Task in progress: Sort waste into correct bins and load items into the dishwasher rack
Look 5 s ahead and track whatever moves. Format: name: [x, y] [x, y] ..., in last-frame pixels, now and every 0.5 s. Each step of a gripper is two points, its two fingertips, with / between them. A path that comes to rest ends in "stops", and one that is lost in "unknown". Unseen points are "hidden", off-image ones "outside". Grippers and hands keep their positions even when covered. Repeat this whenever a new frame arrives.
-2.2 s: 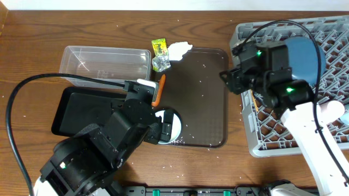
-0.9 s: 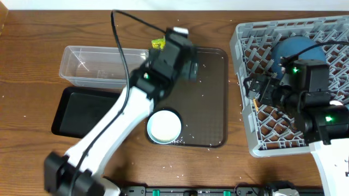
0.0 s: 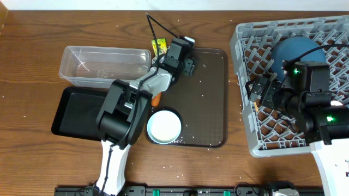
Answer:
crumpled white napkin: hidden hidden hidden hidden hidden hidden [130, 74] hidden hidden [123, 75] [123, 75]
clear plastic bin: [105, 67] [105, 67] [105, 67] [105, 67] [105, 67] [105, 67] [104, 67] [100, 66] [97, 65] stops
robot's left gripper: [176, 56]/[191, 61] [187, 60]/[188, 61] [169, 56]/[170, 56] [132, 60]/[132, 60] [129, 67]/[130, 67] [129, 69]/[130, 69] [138, 66]/[147, 66] [155, 74]/[158, 74] [151, 67]/[159, 67] [161, 60]/[174, 61] [165, 65]/[168, 66]

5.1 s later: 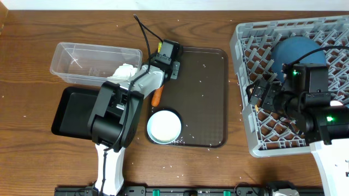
yellow foil wrapper: [163, 58] hidden hidden [170, 94] [169, 96] [168, 98] [151, 88] [129, 74] [122, 71] [118, 71] [118, 71]
robot's left gripper: [166, 65]/[167, 66] [176, 59]/[177, 59] [144, 72]/[145, 72] [152, 72]/[171, 77] [166, 92]/[182, 99] [174, 97]/[175, 98] [170, 79]/[171, 79] [118, 55]/[126, 54] [113, 61]/[129, 58] [145, 85]/[160, 87] [151, 94]/[164, 97]

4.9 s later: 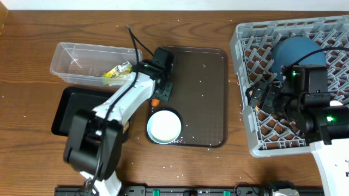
orange carrot: [159, 91] [159, 91] [160, 92] [154, 91] [127, 98] [114, 109] [117, 106] stops
robot's left gripper: [151, 92]/[164, 95] [155, 94]/[163, 96] [156, 97]/[163, 99] [155, 88]/[161, 90] [117, 102]/[123, 100] [109, 120]/[114, 114] [110, 131]/[121, 119] [117, 138]/[121, 134] [119, 134]/[121, 132] [133, 119]/[149, 116] [172, 126]/[187, 131]
robot's right gripper: [248, 91]/[275, 102] [248, 92]/[275, 102] [248, 94]/[275, 104] [248, 94]/[275, 104] [248, 93]/[275, 103] [248, 92]/[275, 102] [248, 92]/[275, 102] [248, 92]/[275, 102] [248, 94]/[275, 103] [248, 90]/[275, 99] [252, 86]/[280, 95]

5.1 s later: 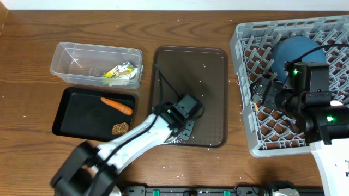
small light blue bowl: [164, 127] [162, 123] [152, 116] [129, 109] [111, 105] [101, 102] [99, 101] [104, 105] stops
white rice: [165, 126] hidden hidden [115, 112] [108, 117] [99, 124] stops
robot's left gripper: [174, 127]/[186, 131] [174, 130]/[175, 130] [170, 123]/[171, 123] [138, 101]/[139, 101] [115, 96]/[115, 96] [106, 99]/[106, 99] [104, 97]/[104, 97] [110, 103]/[110, 103] stops

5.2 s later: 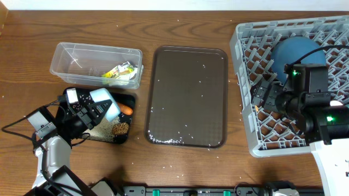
small light blue bowl: [105, 105] [105, 106] [107, 106] [123, 103] [143, 102] [162, 101] [182, 106] [179, 106] [223, 56] [248, 74] [261, 87]
robot's left gripper: [110, 101]/[110, 101] [110, 102]/[110, 102] [111, 102]/[111, 102] [129, 101]/[129, 101] [170, 121]/[171, 121] [175, 121]/[175, 122] [189, 129]/[189, 130] [188, 125]/[188, 126] [236, 71]/[237, 72] [257, 81]/[258, 81] [269, 86]/[270, 86]
robot's right gripper: [253, 89]/[281, 99] [253, 90]/[281, 99] [253, 90]/[281, 99] [253, 89]/[281, 98] [246, 84]/[273, 92] [229, 87]/[255, 89] [217, 88]/[241, 87] [227, 90]/[255, 94] [284, 85]/[309, 103] [287, 90]/[312, 110] [287, 92]/[312, 112]

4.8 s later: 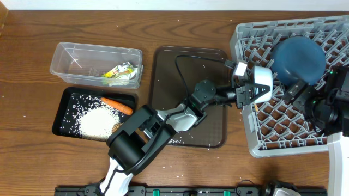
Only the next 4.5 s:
small light blue bowl: [262, 84] [260, 91] [254, 83] [251, 80] stops
robot's left gripper: [270, 86]/[270, 87] [267, 85]/[269, 86] [251, 78]/[259, 76] [238, 76]/[248, 72] [218, 65]/[228, 58] [139, 78]/[161, 68] [63, 126]/[95, 112] [57, 128]/[91, 113] stops
robot's right gripper: [287, 91]/[312, 111] [287, 92]/[311, 112] [286, 92]/[311, 112] [286, 92]/[311, 112] [286, 91]/[311, 111] [246, 86]/[270, 87] [238, 93]/[265, 83] [239, 101]/[265, 97] [241, 116]/[269, 93] [233, 128]/[259, 110]

